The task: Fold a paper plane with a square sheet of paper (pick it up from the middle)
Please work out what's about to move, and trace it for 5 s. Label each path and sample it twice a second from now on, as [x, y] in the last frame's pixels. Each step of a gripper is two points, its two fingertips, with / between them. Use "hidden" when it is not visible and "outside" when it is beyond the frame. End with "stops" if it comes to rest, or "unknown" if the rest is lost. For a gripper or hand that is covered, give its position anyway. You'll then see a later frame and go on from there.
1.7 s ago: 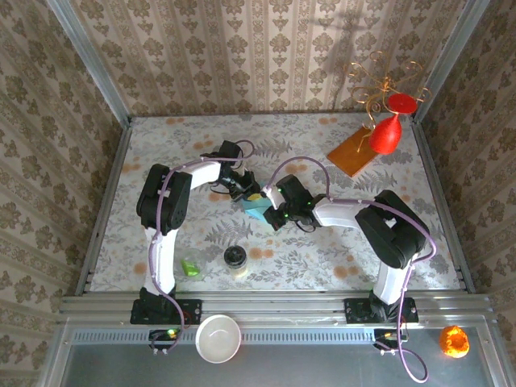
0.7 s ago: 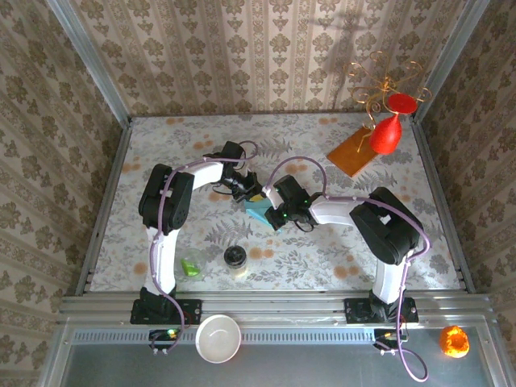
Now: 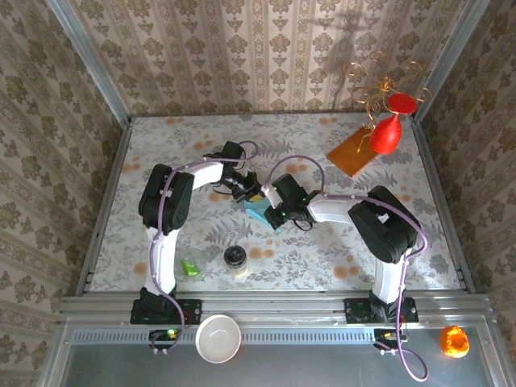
robot's left gripper: [263, 198]/[264, 197] [245, 194]/[247, 192] [255, 206]/[256, 206] [257, 210]/[257, 209] [255, 213]/[255, 212] stops
robot's right gripper: [269, 215]/[269, 214] [268, 214]/[268, 214] [266, 214]/[266, 214] [265, 214]/[265, 213] [264, 214]/[266, 213] [264, 214]/[267, 213] [271, 210]/[279, 207] [268, 218]/[270, 218] [262, 219]/[263, 219] stops

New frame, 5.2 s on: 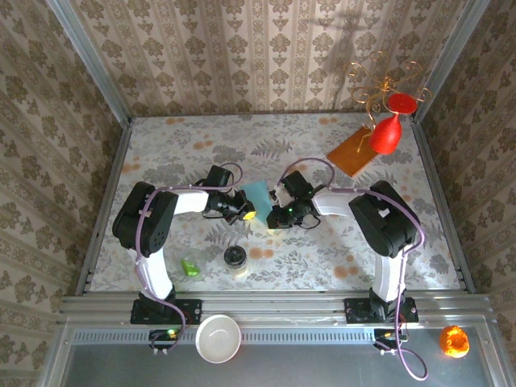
robot's left gripper: [254, 214]/[254, 214] [256, 211]/[256, 211] [259, 208]/[259, 208] [264, 209]/[264, 208] [265, 210]/[266, 209] [257, 205]/[257, 205] [239, 197]/[239, 196] [240, 196]/[245, 191] [245, 206]/[252, 200] [251, 203]/[256, 198] [255, 198]/[259, 194]
robot's right gripper: [270, 226]/[271, 226] [279, 224]/[280, 224] [273, 217]/[273, 217] [273, 217]/[273, 217] [273, 217]/[273, 217] [273, 217]/[274, 217] [273, 217]/[273, 217] [266, 201]/[272, 202] [268, 206]/[274, 208] stops

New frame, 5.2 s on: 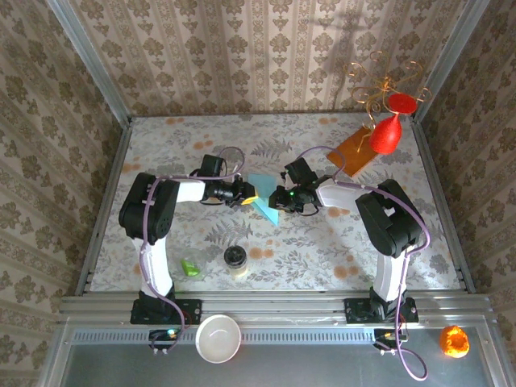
robot's left gripper: [256, 197]/[259, 196] [255, 196]/[255, 195] [261, 194]/[261, 193] [259, 195]/[260, 195] [259, 196]/[260, 195] [259, 196]/[260, 195] [249, 191]/[254, 186] [235, 193]/[240, 186] [246, 200]/[252, 193] [256, 200]/[264, 194] [255, 204]/[264, 197]
robot's right gripper: [272, 204]/[276, 206] [283, 199]/[294, 199] [271, 211]/[281, 205] [270, 212]/[278, 206] [270, 210]/[278, 205] [272, 209]/[278, 205] [275, 208]/[276, 207] stops

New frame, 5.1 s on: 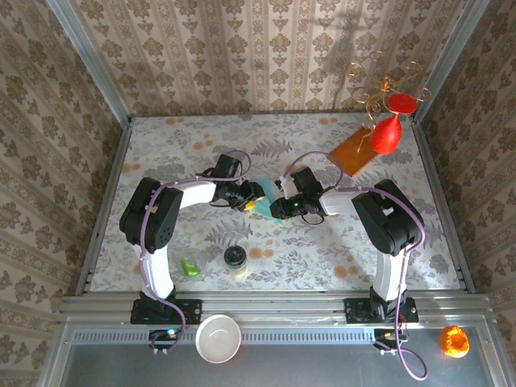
robot's left gripper: [255, 204]/[264, 197] [255, 204]/[265, 197] [255, 205]/[266, 198] [255, 205]/[266, 197] [255, 205]/[266, 197] [249, 197]/[262, 188] [257, 193]/[263, 188] [266, 194]/[269, 192] stops

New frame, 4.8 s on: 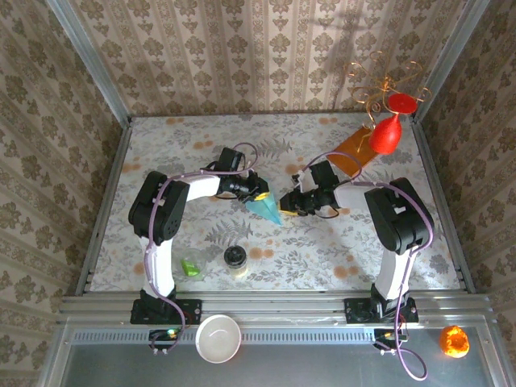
robot's right gripper: [278, 208]/[283, 210] [275, 214]/[280, 215] [277, 216]/[280, 216] [278, 216]/[280, 217] [278, 214]/[282, 215] [275, 208]/[279, 208] [271, 215]/[274, 215] [272, 216]/[275, 216] [273, 216]/[275, 216] [278, 220]/[280, 220] [290, 228]/[293, 228]

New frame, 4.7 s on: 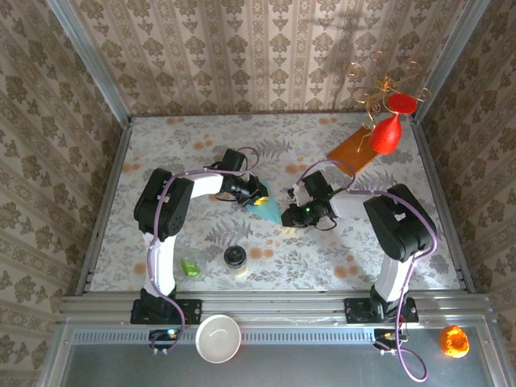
light blue paper: [264, 201] [263, 201] [263, 201] [263, 201] [262, 201] [262, 200] [262, 200] [262, 201] [262, 199] [261, 185] [262, 168]
robot's left gripper: [266, 200]/[268, 198] [266, 199]/[268, 198] [266, 199]/[268, 198] [269, 195]/[270, 195] [270, 204]/[272, 203] [251, 188]/[252, 188] [232, 180]/[235, 178] [220, 197]/[231, 188] [222, 195]/[233, 183] [238, 185]/[248, 175] [259, 172]/[266, 166]
robot's right gripper: [283, 224]/[285, 224] [287, 218]/[289, 218] [275, 213]/[276, 214] [277, 214]/[277, 215] [277, 215]/[277, 215] [278, 216]/[279, 216] [274, 212]/[279, 213] [274, 193]/[283, 194] [268, 195]/[271, 195] [269, 178]/[270, 178] [269, 159]/[269, 160]

